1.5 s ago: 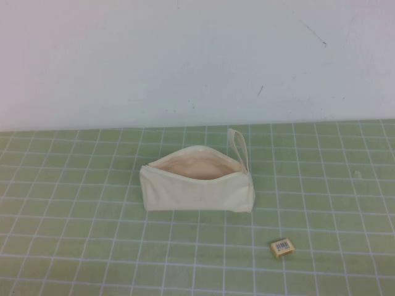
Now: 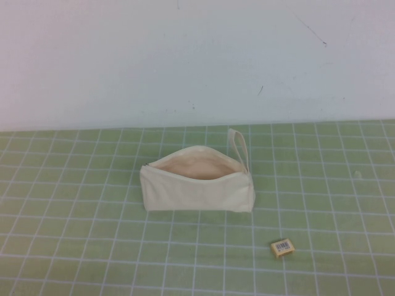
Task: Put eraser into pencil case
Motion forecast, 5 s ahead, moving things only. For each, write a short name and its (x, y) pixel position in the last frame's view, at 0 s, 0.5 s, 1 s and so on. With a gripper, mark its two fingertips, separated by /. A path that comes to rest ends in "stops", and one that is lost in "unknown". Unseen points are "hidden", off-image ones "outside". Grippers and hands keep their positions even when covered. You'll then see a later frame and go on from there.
yellow eraser: (282, 248) (282, 248) (282, 248) (282, 248) (282, 248) (282, 248) (282, 248) (284, 247) (287, 245) (283, 228) (189, 113)
robot's right gripper: outside outside outside outside outside (337, 262)/(338, 262) (291, 241)/(308, 230) (272, 244)/(296, 233) (276, 250)/(290, 243) (275, 234)/(289, 226) (185, 114)/(198, 110)

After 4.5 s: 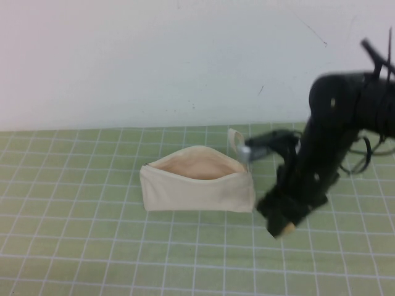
yellow eraser: (283, 228) (189, 113) hidden hidden hidden hidden hidden hidden hidden hidden hidden
robot's right gripper: (275, 234)/(289, 226) (185, 114)/(198, 110) (181, 143)/(197, 137) (222, 82)/(222, 81) outside outside outside outside outside outside outside

